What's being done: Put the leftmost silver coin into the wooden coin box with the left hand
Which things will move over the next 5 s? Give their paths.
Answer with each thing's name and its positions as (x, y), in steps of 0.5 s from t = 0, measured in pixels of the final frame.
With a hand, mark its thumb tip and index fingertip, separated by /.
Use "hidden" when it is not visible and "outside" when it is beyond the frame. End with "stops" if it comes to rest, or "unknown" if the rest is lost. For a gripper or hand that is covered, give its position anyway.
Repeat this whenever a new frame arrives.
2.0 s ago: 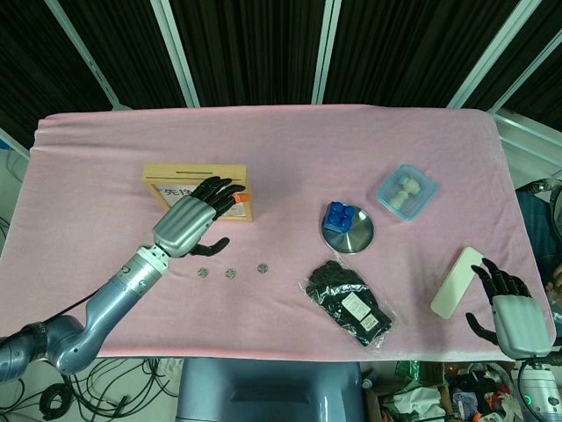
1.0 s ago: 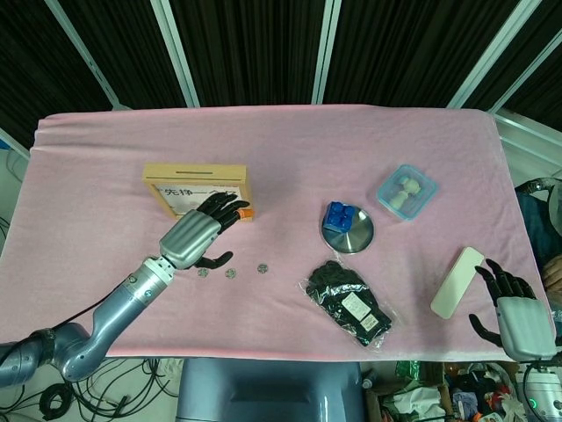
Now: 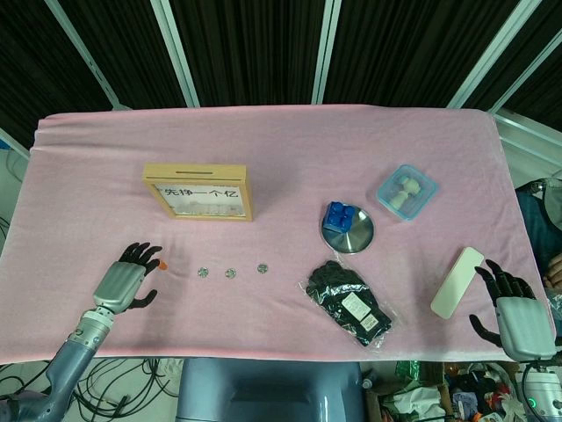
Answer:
left robot hand: (155, 291)/(165, 268) (177, 287)/(185, 267) (189, 281)/(198, 267) (195, 280)/(202, 269) (197, 280)/(205, 270) (197, 280)/(204, 271) (198, 280)/(205, 272) (198, 278)/(204, 273) (198, 277)/(204, 273) (201, 275)/(205, 271) (203, 269)/(206, 266)

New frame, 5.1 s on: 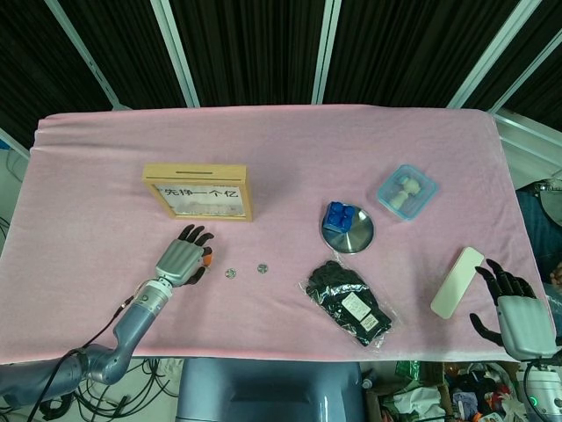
silver coin: (206, 266) (207, 268) (206, 267) (210, 261) (215, 239) (216, 202) (210, 175) (202, 165) (198, 168) (198, 169) hidden
left robot hand: (204, 267)/(206, 265) (205, 268)/(207, 266) (204, 267)/(206, 266) (207, 260)/(210, 259) (212, 236)/(216, 236) (214, 200)/(217, 199) (207, 174)/(211, 172) (199, 164)/(202, 163) (195, 166)/(198, 165) (196, 169)/(202, 158) (196, 171)/(209, 143)

